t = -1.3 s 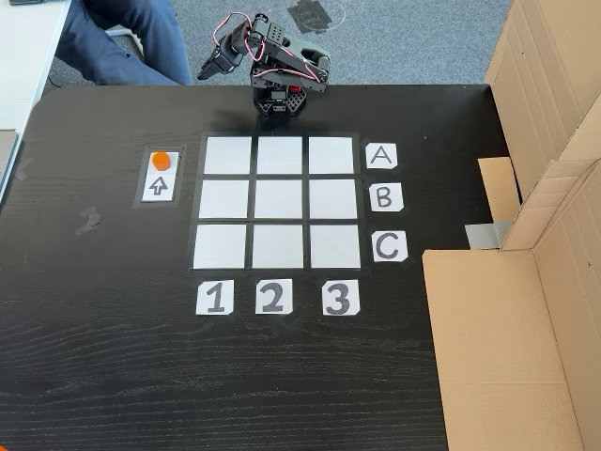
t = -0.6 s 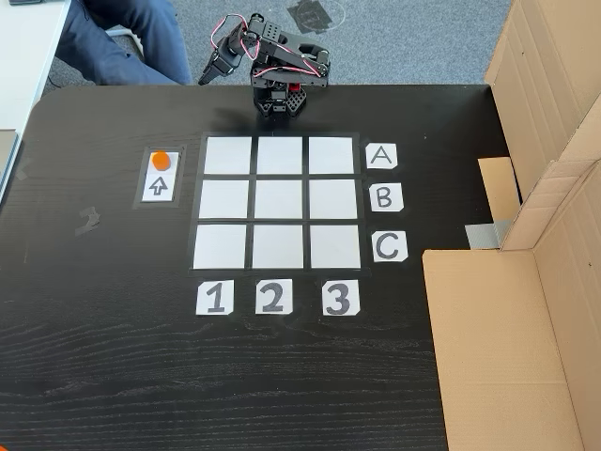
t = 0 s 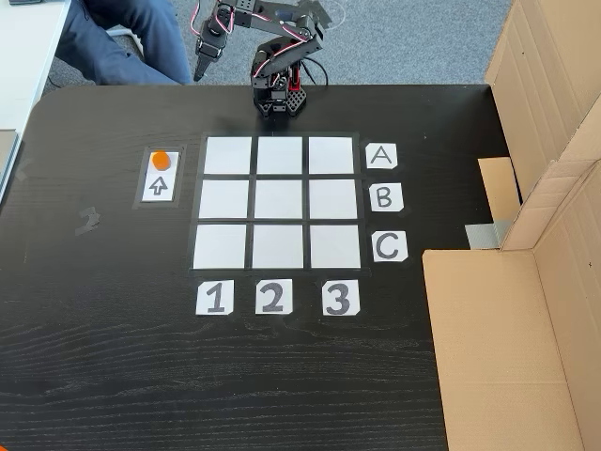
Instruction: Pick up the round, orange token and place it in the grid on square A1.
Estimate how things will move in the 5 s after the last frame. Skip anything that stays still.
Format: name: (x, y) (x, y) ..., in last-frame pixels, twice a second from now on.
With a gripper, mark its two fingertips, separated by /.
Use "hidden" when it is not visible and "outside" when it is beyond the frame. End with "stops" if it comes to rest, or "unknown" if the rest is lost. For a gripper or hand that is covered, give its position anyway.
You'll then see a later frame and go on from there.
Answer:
round orange token: (161, 161) (161, 161) (161, 161) (161, 161) (161, 161) (161, 161) (161, 161) (160, 159) (158, 155) (155, 151) (168, 142)
gripper: (198, 73)/(201, 60) (183, 88)/(183, 74) (171, 114)/(168, 101) (171, 142)/(167, 127) (168, 150)/(164, 132) (165, 155)/(161, 137) (163, 159)/(160, 141) (164, 160)/(161, 143) (162, 160)/(161, 149) (162, 159)/(160, 147) (148, 137)/(148, 127)

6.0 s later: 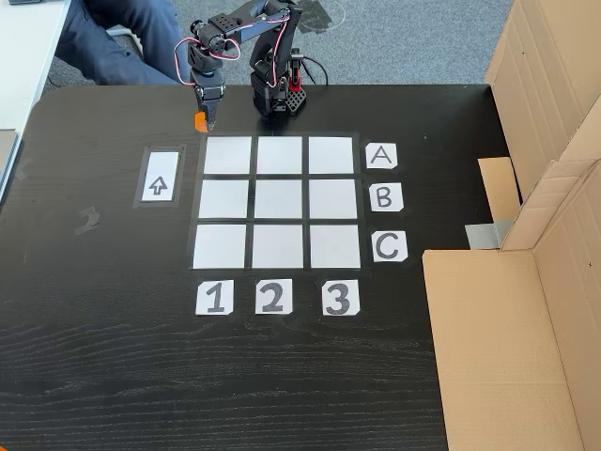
round orange token: (203, 121) (218, 125) (224, 131) (227, 140) (230, 146) stops
gripper: (208, 124)/(204, 114) (225, 126)/(220, 117) (230, 133)/(224, 124) (232, 142)/(226, 133) (235, 148)/(228, 138) (232, 150)/(226, 141) (231, 151)/(223, 140) (231, 151)/(221, 137) (222, 149)/(213, 133) (201, 137)/(193, 122) (177, 89)/(173, 75)

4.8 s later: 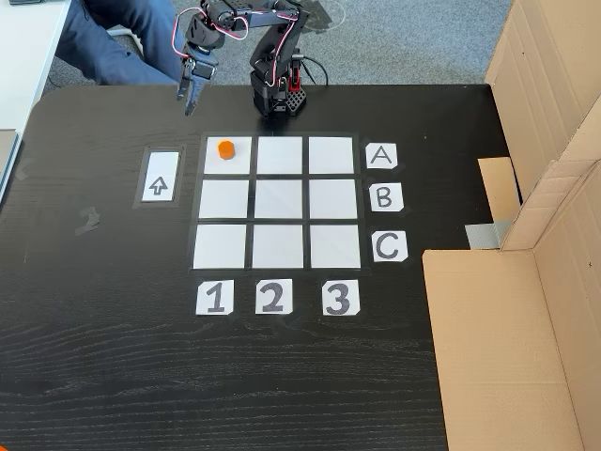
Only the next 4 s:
gripper: (184, 107)/(178, 92) (175, 60)/(178, 47) (188, 59)/(196, 48) (198, 79)/(204, 69) (203, 86)/(205, 82) (202, 89)/(203, 88) stops

